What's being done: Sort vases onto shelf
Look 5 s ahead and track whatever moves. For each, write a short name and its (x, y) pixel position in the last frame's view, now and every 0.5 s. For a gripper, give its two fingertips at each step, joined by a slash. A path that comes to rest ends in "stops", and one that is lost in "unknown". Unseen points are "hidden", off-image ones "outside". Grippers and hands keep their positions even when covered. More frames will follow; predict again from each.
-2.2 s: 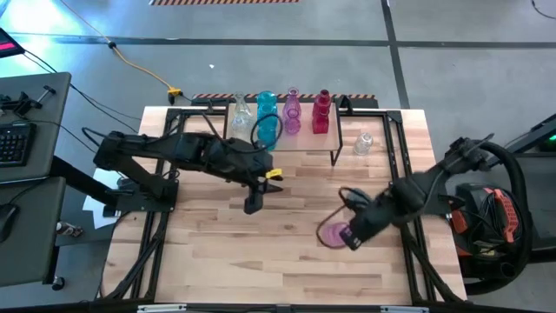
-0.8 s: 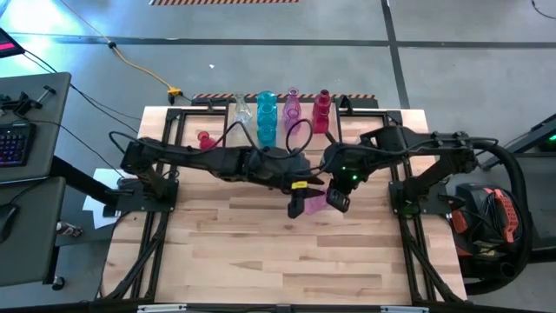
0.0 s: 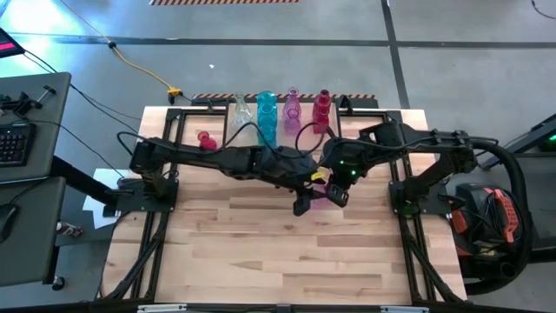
purple glass vase: (321, 192) (320, 191) (318, 189) (317, 188) (317, 188) (316, 189) (310, 190) (301, 183) (287, 180) (281, 177) (289, 157)
robot's left gripper: (325, 184)/(327, 195) (326, 185)/(327, 195) (326, 185)/(327, 196) (324, 185)/(326, 194) (324, 185)/(325, 193) (324, 185)/(325, 193) (318, 188)/(319, 195) (314, 187)/(315, 194) (295, 172)/(298, 179) (283, 164)/(289, 169) (295, 151)/(301, 156)
robot's right gripper: (328, 189)/(328, 189) (326, 186)/(326, 186) (323, 185)/(323, 185) (323, 184)/(323, 184) (323, 185)/(323, 185) (321, 187)/(324, 183) (323, 186)/(326, 181) (340, 175)/(341, 171) (353, 160)/(353, 155) (368, 148)/(368, 142) (374, 144)/(374, 138)

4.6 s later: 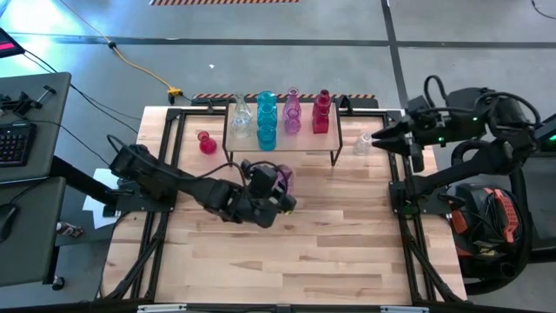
purple glass vase: (281, 177) (291, 152) (292, 144) (293, 137) (293, 131) stops
robot's left gripper: (284, 165)/(290, 169) (295, 147)/(300, 152) (295, 135)/(301, 140) (295, 128)/(300, 132) (294, 125)/(299, 129) stops
robot's right gripper: (371, 144)/(371, 139) (375, 144)/(375, 138) (389, 142)/(389, 136) (379, 166)/(378, 160) (370, 177)/(368, 171) (361, 183)/(360, 178) stops

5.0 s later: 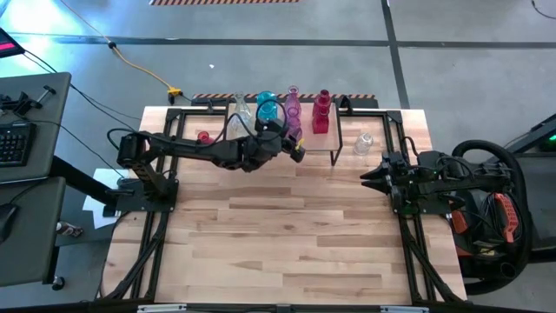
robot's left gripper: (293, 123)/(299, 127) (293, 122)/(300, 127) (294, 122)/(301, 127) (293, 121)/(302, 127) (295, 118)/(304, 124) (293, 112)/(301, 119) (282, 122)/(289, 132) (252, 133)/(258, 143) (223, 138)/(228, 149) (198, 133)/(202, 143) (197, 136)/(201, 145)

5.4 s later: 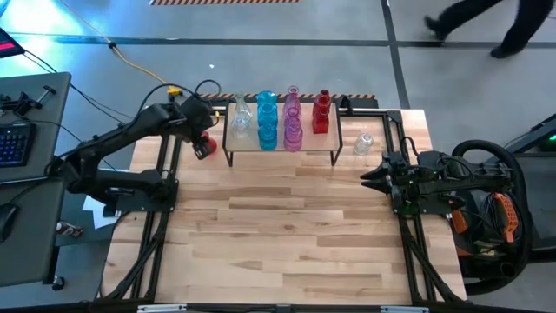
round red glass vase: (207, 143) (207, 143) (206, 143) (202, 143) (197, 146) (194, 146) (193, 145) (202, 139) (217, 138) (231, 137) (252, 151)
robot's left gripper: (202, 134)/(207, 142) (202, 134)/(207, 141) (204, 139)/(208, 146) (200, 141)/(202, 145) (196, 145)/(196, 146) (188, 150)/(189, 151) (188, 144)/(189, 145) (192, 135)/(193, 136) (198, 126)/(198, 127) (218, 126)/(217, 128) (241, 146)/(241, 147)

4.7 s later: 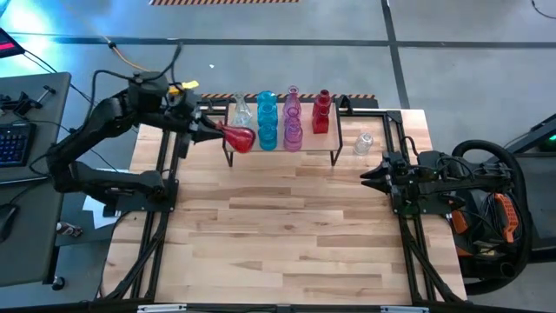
round red glass vase: (237, 136) (262, 160) (283, 177) (293, 186) (296, 191) (296, 191) (295, 193) (288, 201) (281, 212) stops
robot's left gripper: (226, 132)/(226, 134) (251, 154)/(251, 156) (273, 171)/(272, 173) (286, 180)/(286, 181) (288, 186)/(288, 188) (288, 186)/(288, 187) (288, 186)/(288, 187) (282, 194)/(281, 196) (274, 205)/(274, 207) stops
robot's right gripper: (360, 183)/(360, 178) (360, 183)/(360, 179) (361, 188)/(359, 177) (361, 192)/(361, 175) (358, 178)/(362, 172) (357, 171)/(353, 167) (335, 177)/(333, 173) (320, 177)/(315, 178) (288, 204)/(291, 193) (274, 218)/(279, 204) (269, 215)/(275, 205)

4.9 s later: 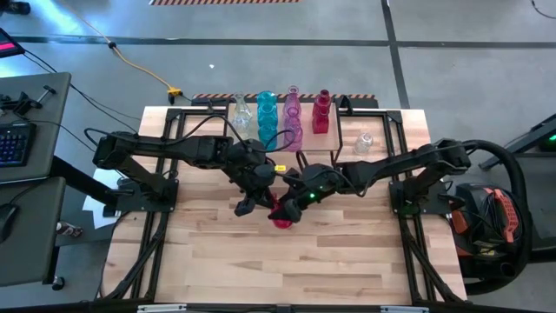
round red glass vase: (281, 212) (281, 213) (281, 215) (282, 216) (281, 217) (281, 217) (296, 193) (318, 175) (340, 157) (334, 155) (328, 147)
robot's left gripper: (274, 206)/(274, 207) (274, 206)/(274, 207) (274, 206)/(274, 207) (275, 205)/(274, 207) (277, 200)/(276, 201) (276, 193)/(275, 197) (268, 186)/(267, 190) (268, 185)/(267, 189) stops
robot's right gripper: (269, 217)/(275, 205) (268, 215)/(276, 206) (270, 214)/(275, 207) (271, 213)/(274, 209) (272, 212)/(276, 209) (274, 212)/(277, 208) (289, 188)/(293, 183) (322, 145)/(328, 139) (342, 143)/(348, 139) (329, 152)/(333, 146) (322, 144)/(327, 138)

